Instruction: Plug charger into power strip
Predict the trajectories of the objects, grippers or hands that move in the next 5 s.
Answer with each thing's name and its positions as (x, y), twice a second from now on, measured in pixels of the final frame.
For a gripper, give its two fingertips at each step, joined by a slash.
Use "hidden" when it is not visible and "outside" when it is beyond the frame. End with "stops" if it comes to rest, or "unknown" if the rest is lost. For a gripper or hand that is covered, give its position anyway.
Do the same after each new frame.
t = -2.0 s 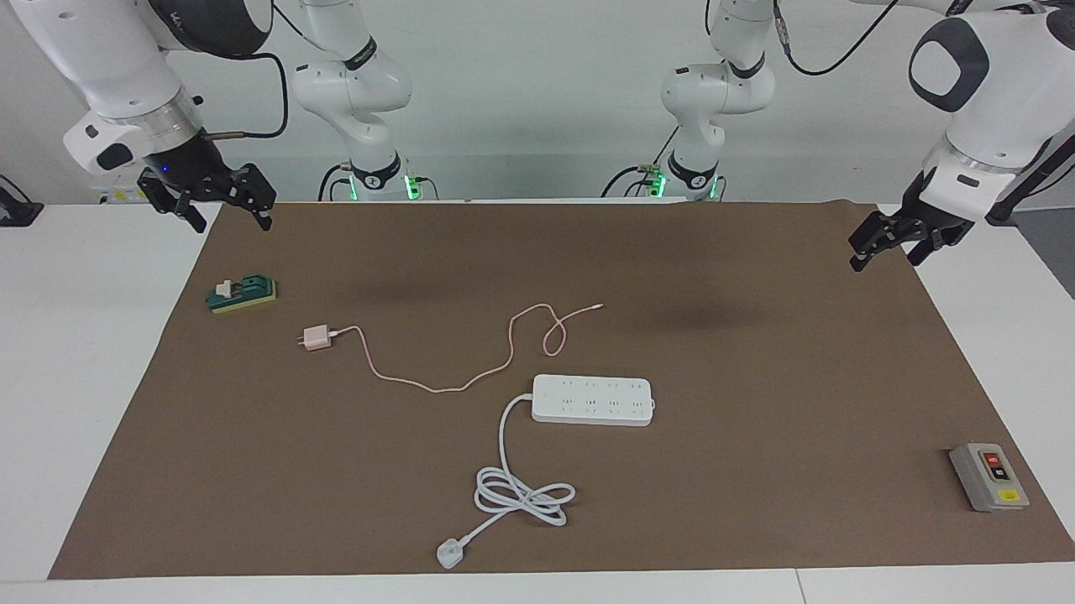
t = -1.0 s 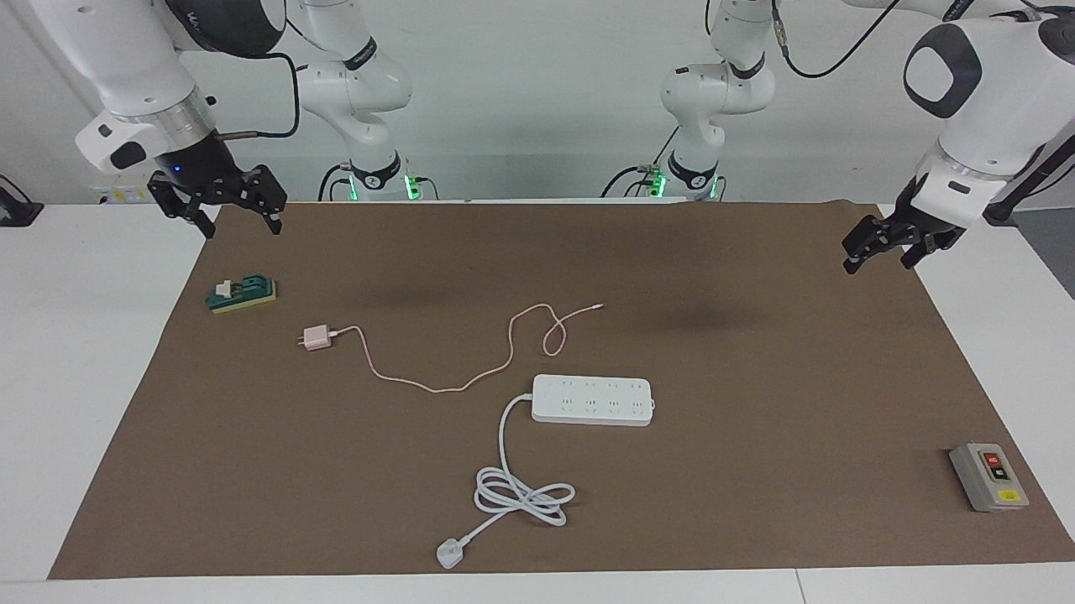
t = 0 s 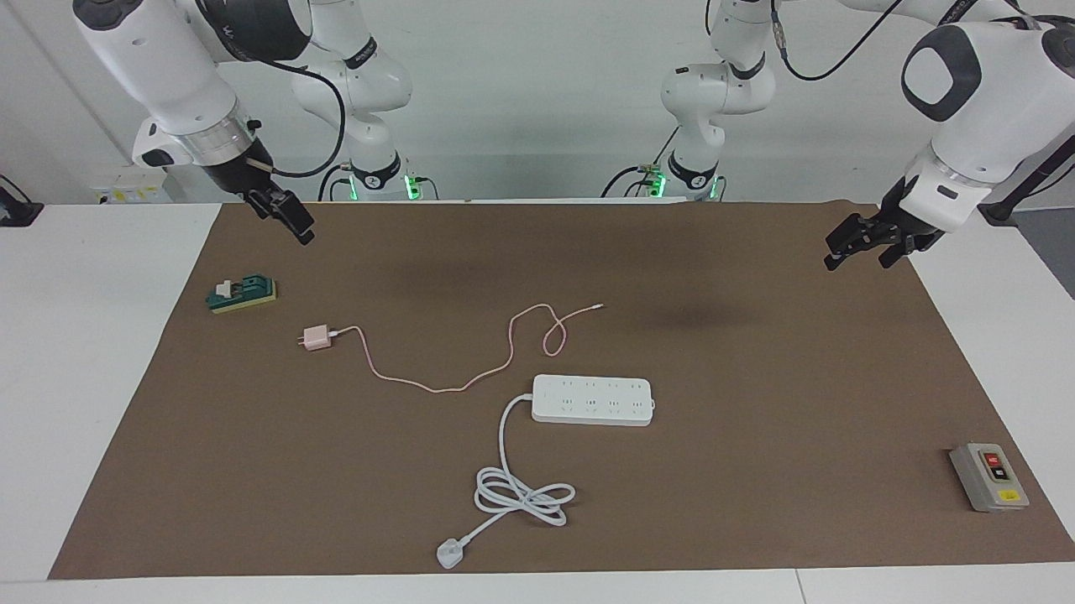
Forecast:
robot's left gripper: (833, 264)/(883, 261) (821, 266)/(873, 265) (771, 275)/(811, 285) (722, 268)/(740, 294) (699, 294)/(699, 325) (668, 311)/(655, 340) (644, 305)/(624, 332) (626, 305)/(609, 334) (613, 324)/(605, 350) stops
robot's right gripper: (268, 216)/(307, 240) (288, 218)/(316, 250) (284, 223)/(301, 260) (297, 252)/(299, 292) (297, 281)/(295, 318) (305, 293)/(304, 330) (307, 305)/(308, 341) (310, 311)/(311, 347) stops

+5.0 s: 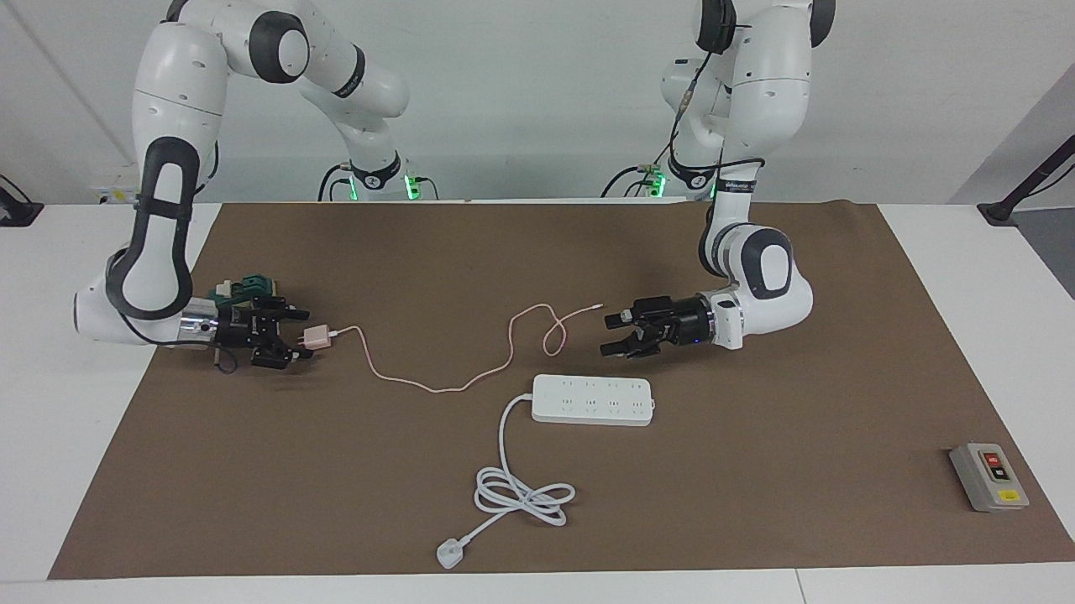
pink charger with cable: (316, 337) (316, 337) (316, 336) (318, 335) (337, 329) (374, 319) (447, 332) (520, 332) (539, 332) (558, 332) (566, 335)
robot's left gripper: (609, 324)/(604, 351) (583, 313)/(580, 341) (566, 305)/(563, 334) (561, 306)/(559, 334) (561, 311)/(560, 339) (570, 316)/(568, 344) (576, 319)/(574, 349) stops
robot's right gripper: (308, 318)/(312, 353) (310, 318)/(314, 353) (316, 325)/(320, 348) (319, 328)/(322, 345) (328, 324)/(330, 343) (374, 311)/(377, 331) (453, 324)/(454, 345) (527, 324)/(527, 346) (555, 320)/(555, 341) (560, 324)/(560, 345) (570, 326)/(570, 347)

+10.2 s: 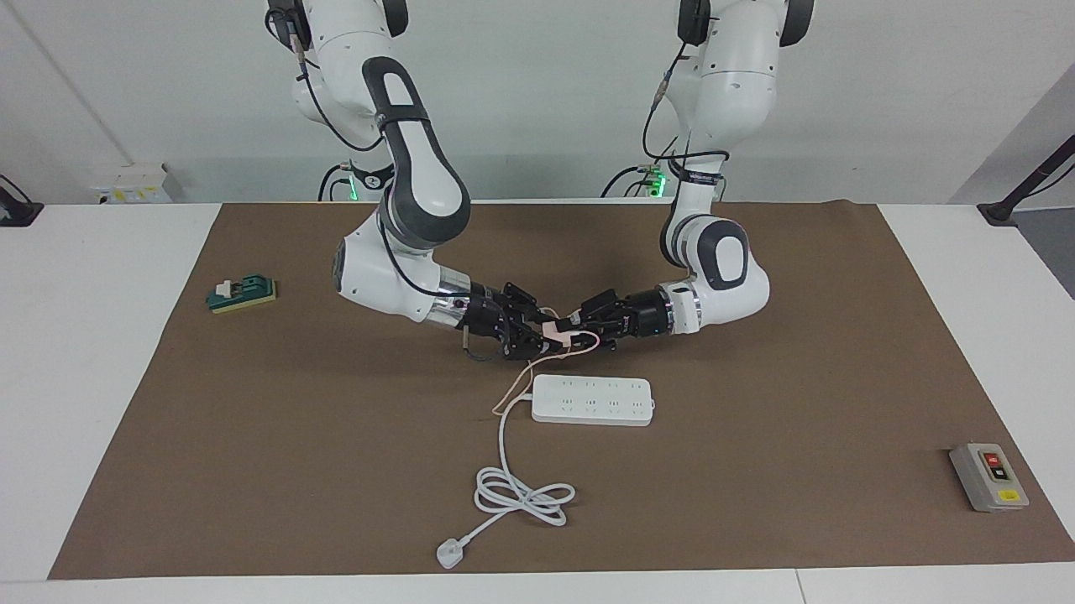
pink charger with cable: (556, 334) (556, 334) (556, 334) (559, 337) (597, 356) (665, 352) (732, 335) (756, 310) (721, 301) (702, 299) (700, 319)
robot's left gripper: (561, 327)/(561, 341) (560, 329)/(560, 340) (559, 329)/(559, 339) (560, 330)/(560, 341) (601, 348)/(603, 360) (667, 353)/(673, 361) (733, 329)/(744, 332) (765, 308)/(778, 304) (704, 302)/(714, 291) (704, 305)/(711, 292) (705, 327)/(707, 311)
robot's right gripper: (556, 325)/(559, 346) (556, 326)/(559, 346) (553, 322)/(558, 352) (549, 316)/(555, 357) (536, 320)/(549, 356) (475, 319)/(494, 350) (368, 293)/(397, 318) (354, 266)/(392, 288) (252, 239)/(303, 253) (237, 228)/(295, 238) (209, 222)/(270, 228)

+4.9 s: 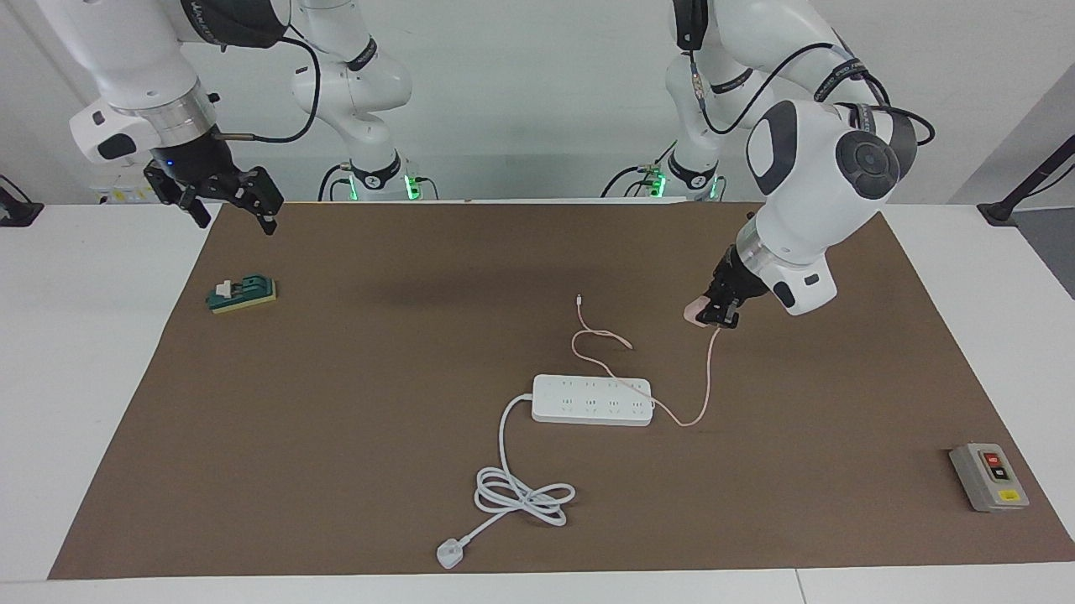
pink charger with cable: (700, 312) (700, 345) (683, 372) (666, 380) (643, 377) (640, 376) (647, 370) (644, 369) stops
robot's left gripper: (703, 317)/(706, 302) (710, 351)/(706, 335) (690, 376)/(686, 360) (673, 387)/(668, 371) (646, 382)/(643, 366) (642, 381)/(639, 366) (653, 375)/(650, 361) (648, 376)/(646, 361) (648, 378)/(646, 364) (644, 381)/(642, 367) (642, 384)/(640, 370)
robot's right gripper: (207, 224)/(268, 230) (190, 220)/(251, 227) stops

